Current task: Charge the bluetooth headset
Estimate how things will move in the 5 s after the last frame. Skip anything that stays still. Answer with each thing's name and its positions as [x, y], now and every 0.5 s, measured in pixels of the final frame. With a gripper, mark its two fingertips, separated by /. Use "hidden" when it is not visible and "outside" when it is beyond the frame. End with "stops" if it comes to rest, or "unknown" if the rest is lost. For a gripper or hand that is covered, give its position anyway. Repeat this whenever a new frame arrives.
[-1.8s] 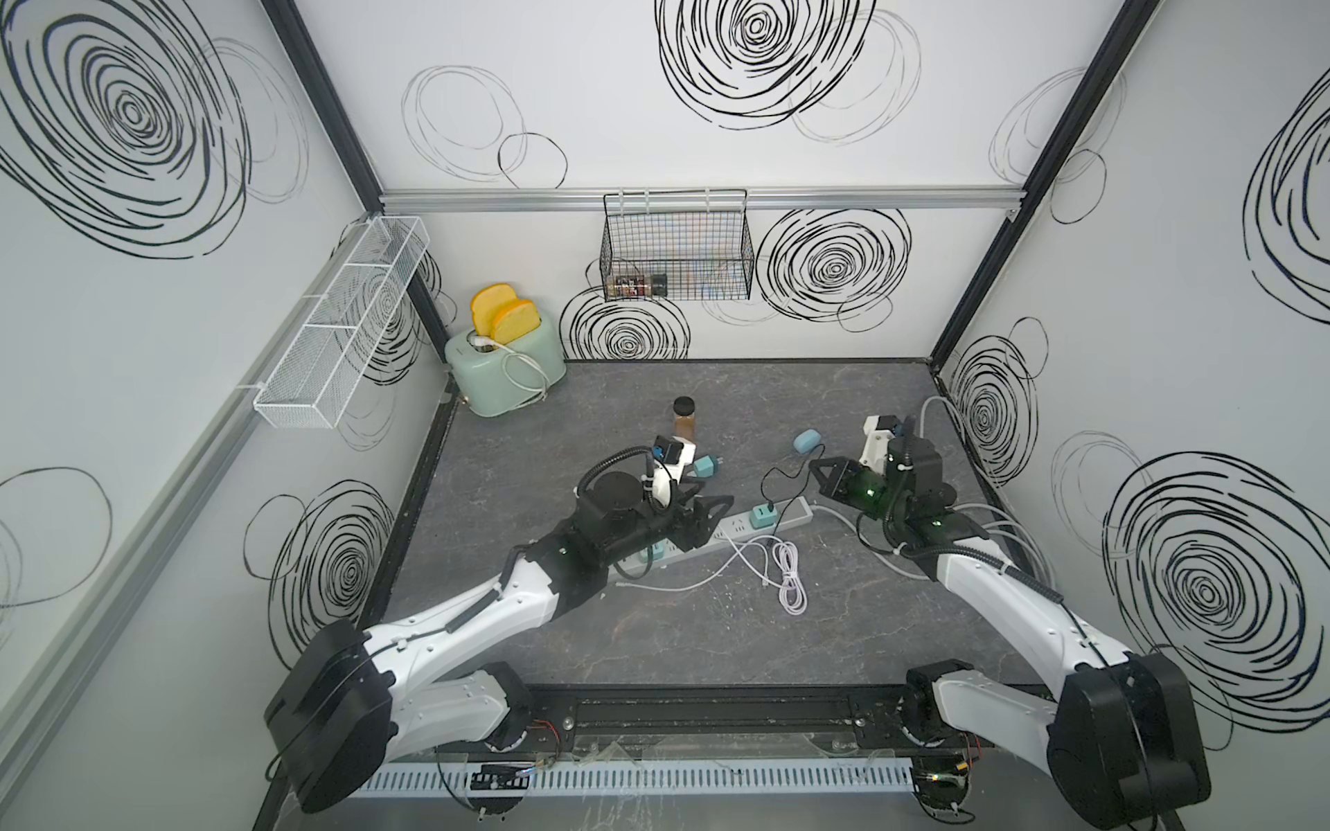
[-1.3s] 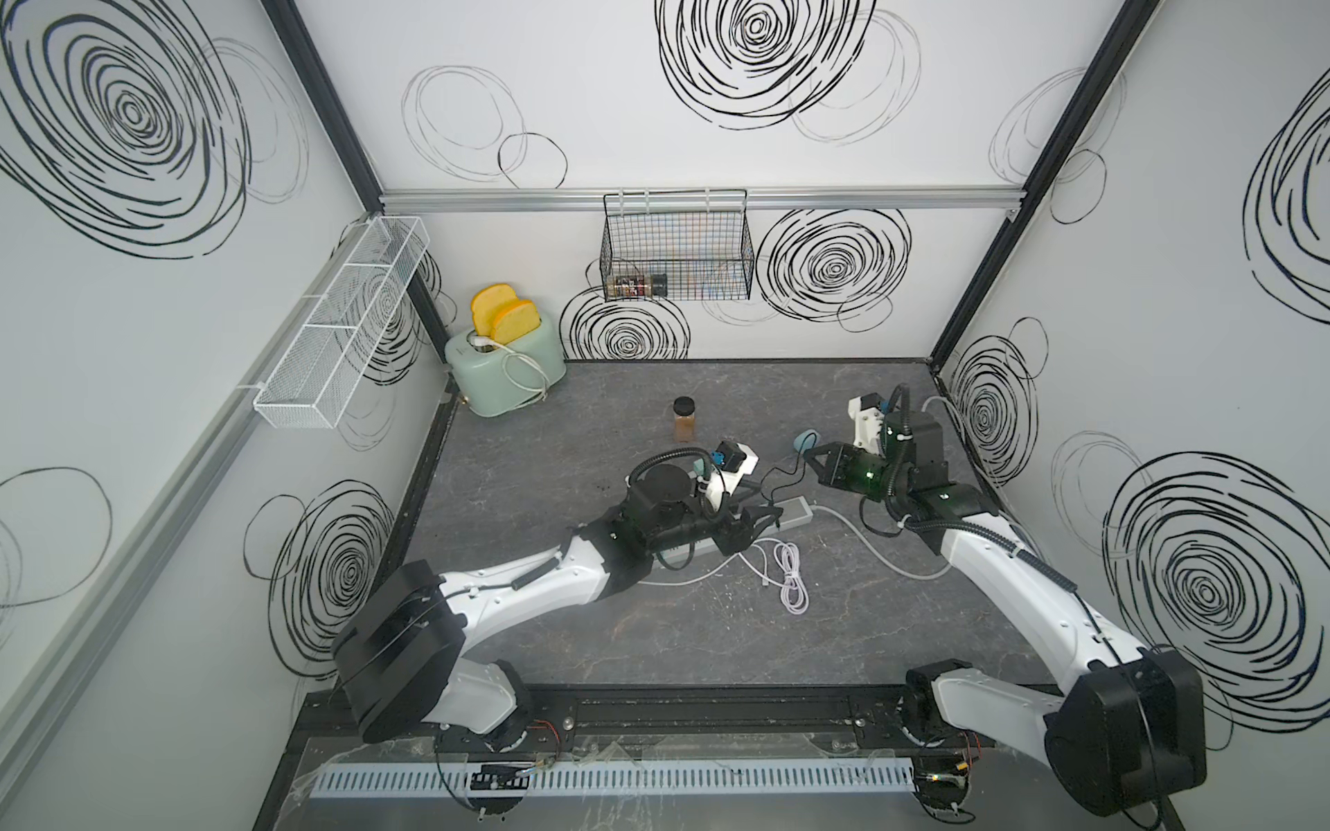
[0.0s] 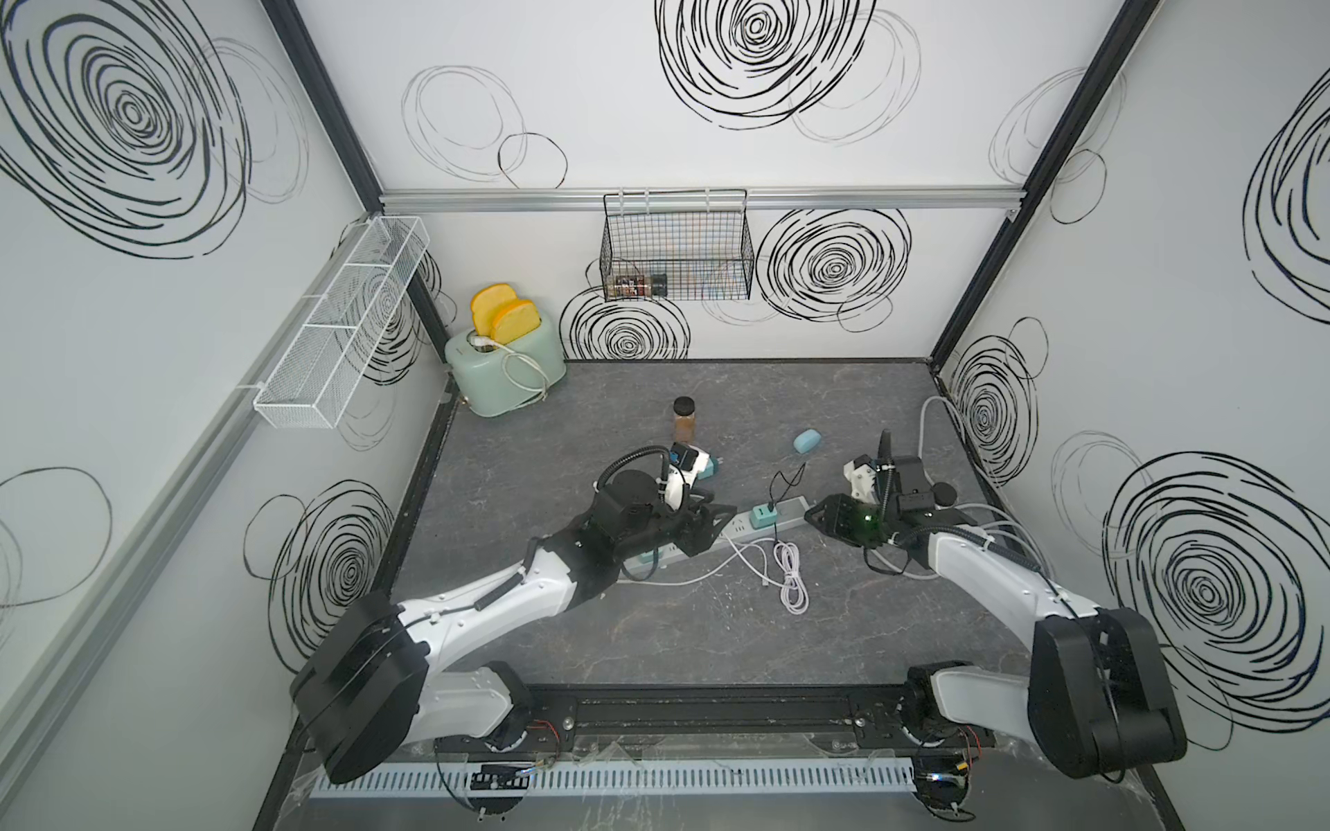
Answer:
left gripper: [736, 507]/[725, 526] [738, 515]/[727, 530] [738, 517]/[729, 531] [738, 517]/[729, 532] [744, 519]/[734, 534] [747, 518]/[736, 533] [752, 518]/[742, 532] [767, 518]/[756, 529] [782, 517]/[772, 528] stops
right gripper: [804, 513]/[812, 524] [788, 530]/[794, 540] [780, 532]/[786, 543] [777, 532]/[784, 542] [790, 499]/[796, 509] stops

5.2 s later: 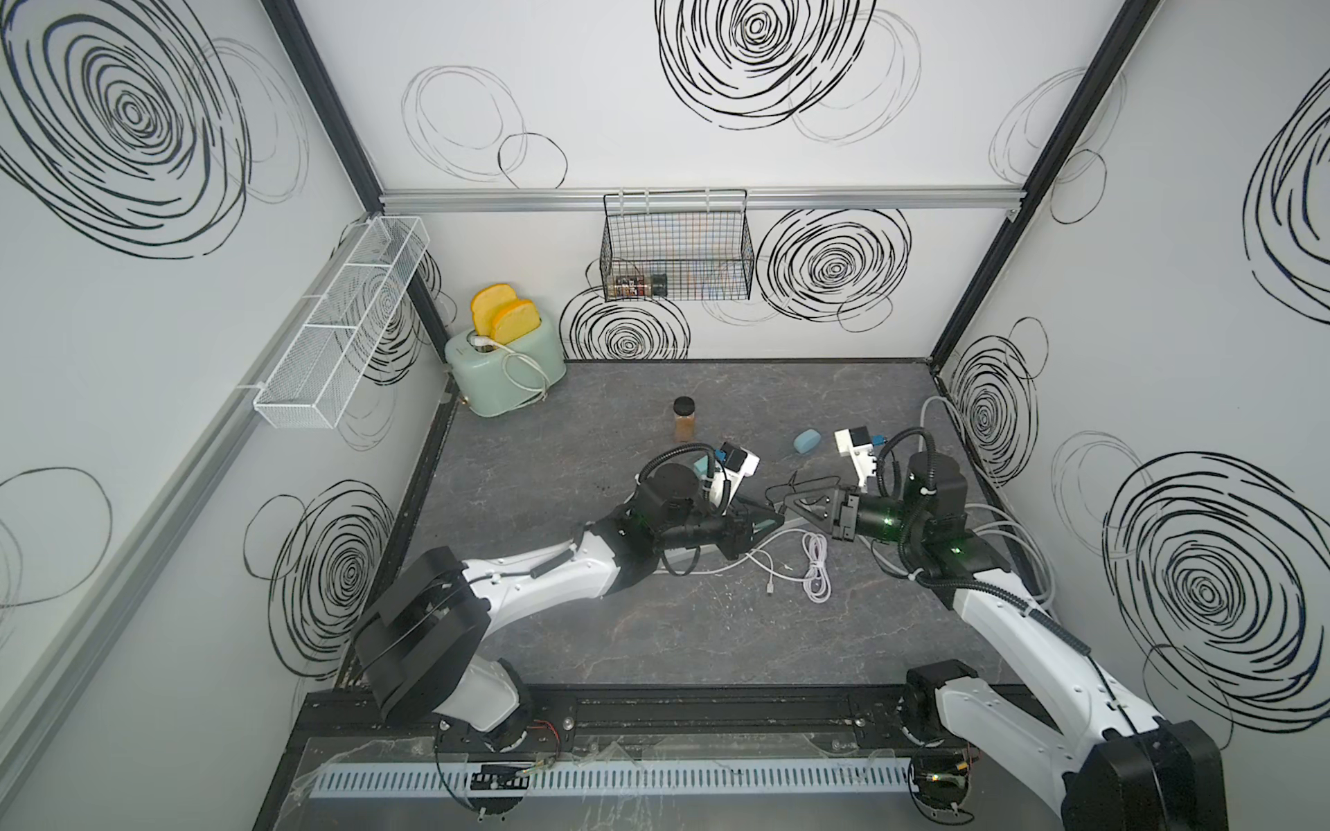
left gripper: [784, 517]/[777, 526] [788, 511]/[781, 519] [779, 499]/[772, 508] [778, 495]/[772, 503] [779, 497]/[775, 505] [779, 496]/[775, 504] [779, 493]/[773, 503] [779, 491]/[771, 501] [715, 484]/[709, 498] [634, 476]/[632, 494] [606, 512]/[584, 536]

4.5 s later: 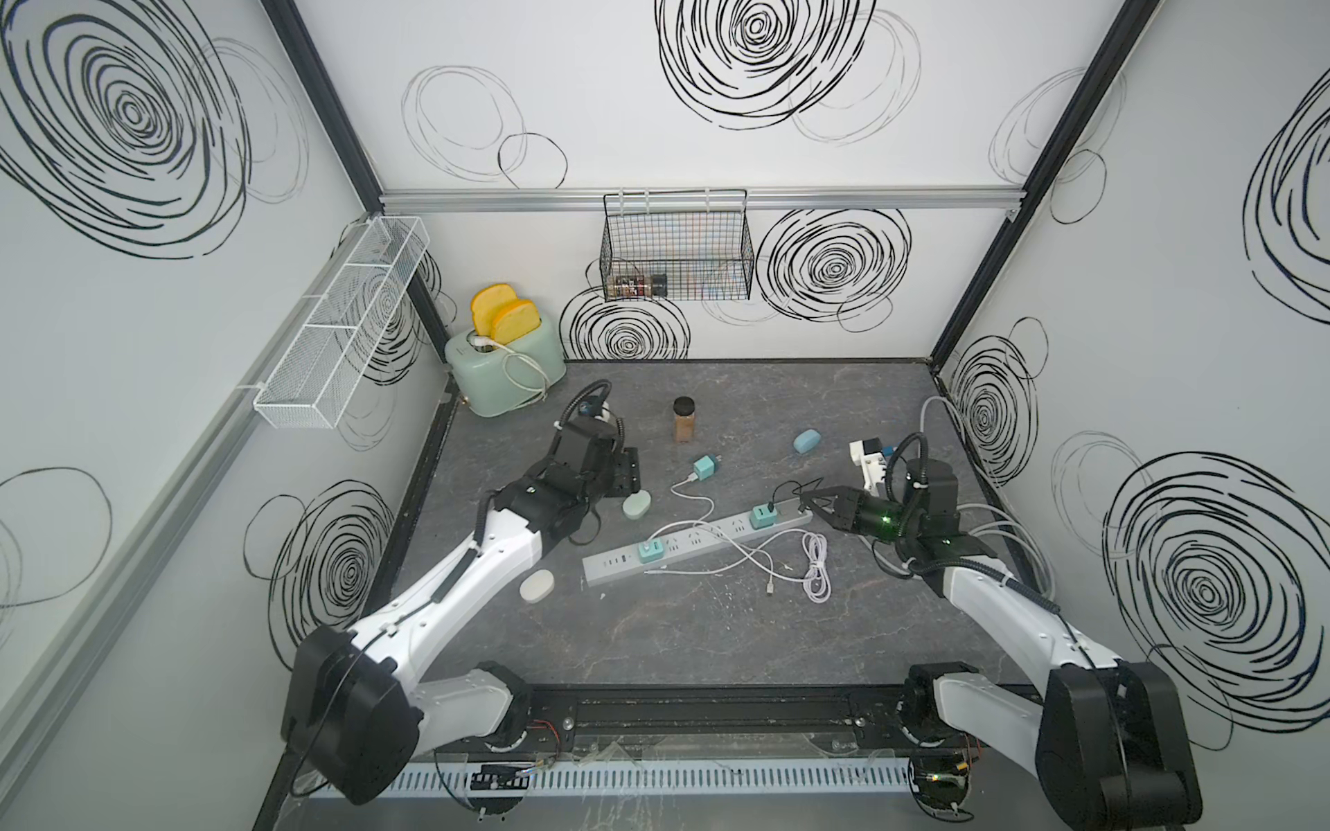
left gripper: [634, 476]/[632, 494] [606, 512]/[584, 536] [578, 548]/[537, 578] [569, 569]/[513, 600] [565, 573]/[515, 600] [592, 503]/[561, 505] [616, 472]/[591, 468] [617, 475]/[592, 488] [614, 485]/[587, 494] stops

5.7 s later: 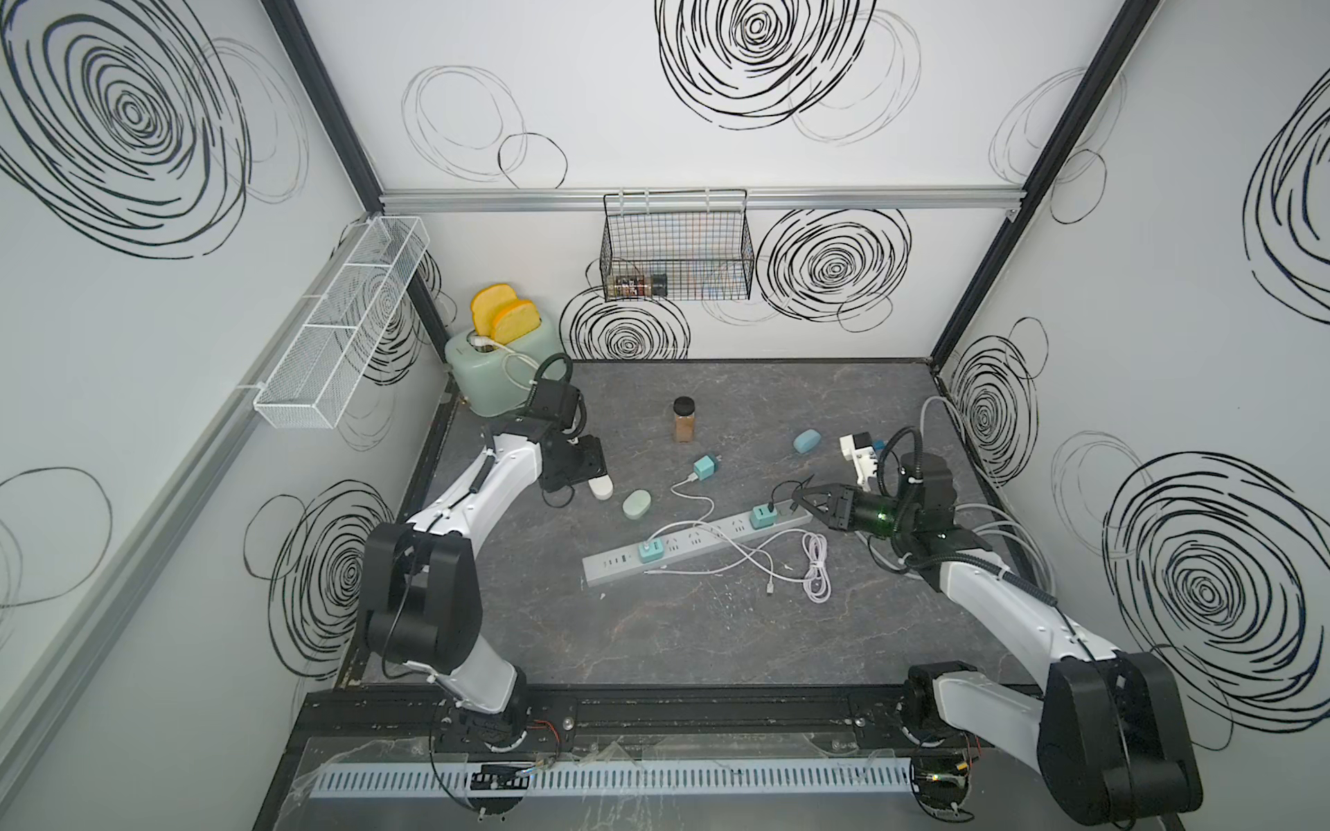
white earbud case: [601, 486] [601, 486] [601, 486] [611, 481] [621, 476] [632, 472] [653, 465] [673, 458] [694, 451] stops
black charging cable: [788, 490] [788, 490] [788, 490] [788, 490] [788, 490] [788, 490] [788, 501] [788, 512] [788, 524] stops
left gripper: [605, 470]/[580, 482] [613, 482]/[578, 501] [615, 474]/[582, 494] [623, 469]/[597, 490] [632, 464]/[612, 485] [640, 459]/[628, 480] [658, 455]/[644, 480] [676, 451]/[661, 480] [694, 447]/[678, 480] stops
right gripper: [796, 492]/[802, 507] [796, 492]/[802, 507] [796, 492]/[802, 507] [797, 492]/[803, 506] [797, 491]/[804, 506] [798, 490]/[804, 505] [774, 470]/[779, 483] [751, 450]/[754, 462] [727, 430]/[729, 440] stops

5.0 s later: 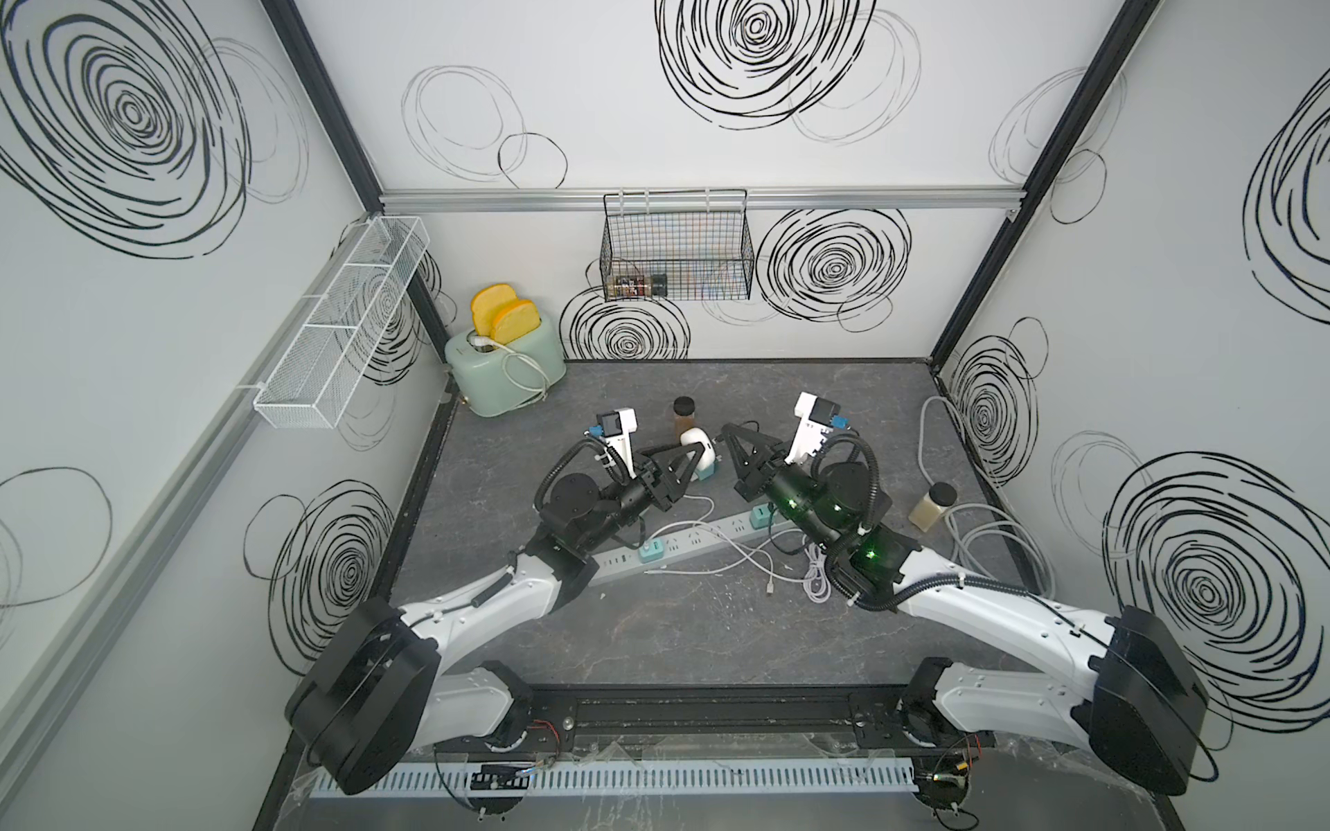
white earbud case: [698, 449] [698, 449] [690, 447] [665, 449] [663, 458] stops
black charging cable: [781, 530] [781, 530] [804, 524] [781, 497] stops
left gripper: [700, 447]/[682, 488] [700, 447]/[682, 488] [694, 443]/[679, 484] [671, 445]/[657, 484] [671, 452]/[657, 488] stops
right gripper: [723, 426]/[725, 436] [721, 430]/[723, 440] [750, 428]/[750, 438] [750, 526]/[754, 540] [731, 563]/[737, 575] [723, 562]/[729, 573] [728, 569]/[734, 579] [735, 573]/[741, 584] [725, 572]/[731, 582] stops

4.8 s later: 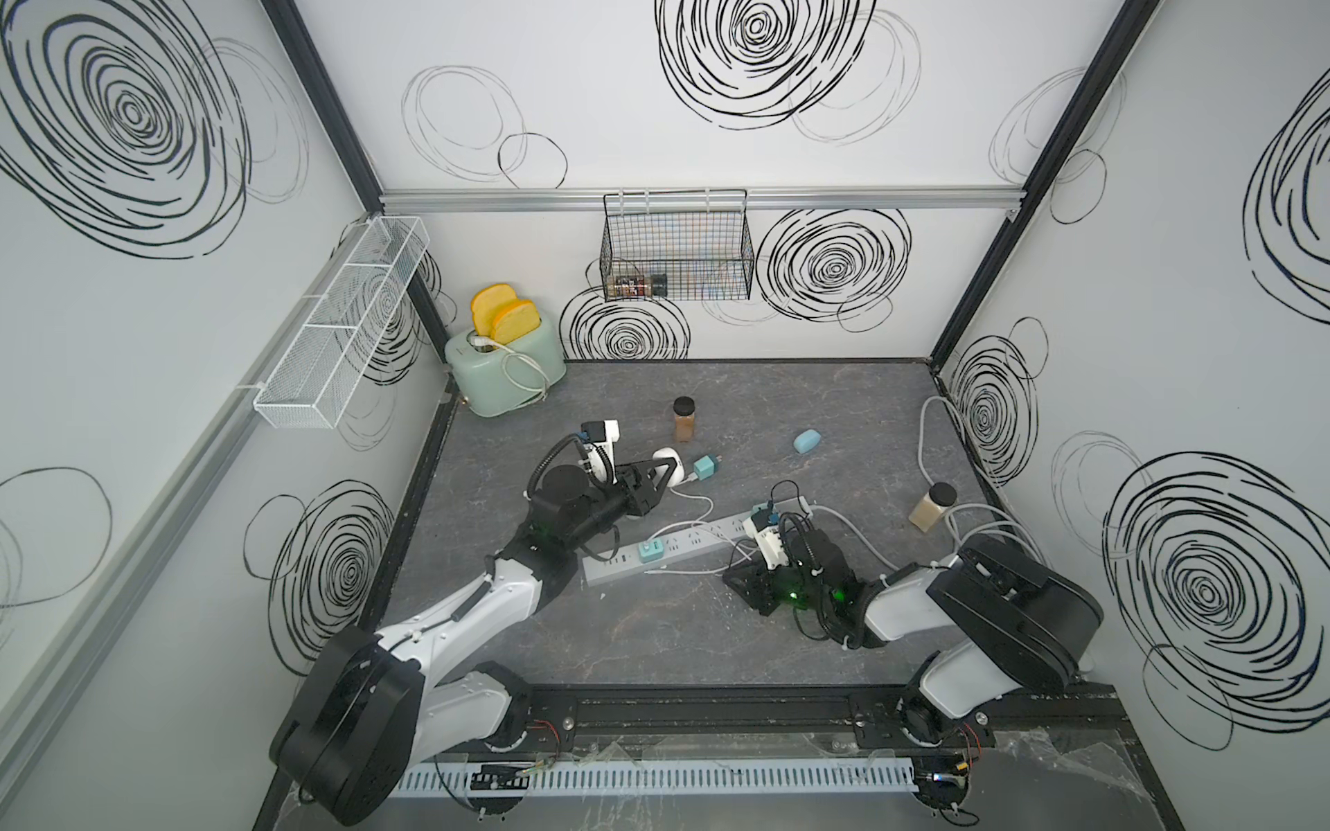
black charging cable: [784, 494] [784, 494] [784, 494] [784, 494] [784, 494] [762, 484] [747, 465] [735, 463] stops
right gripper: [721, 573]/[727, 584] [723, 571]/[729, 582] [721, 571]/[727, 582] [721, 566]/[727, 578] [723, 552]/[729, 563] [724, 489]/[728, 499] [715, 459]/[719, 470] [704, 459]/[708, 471] stops

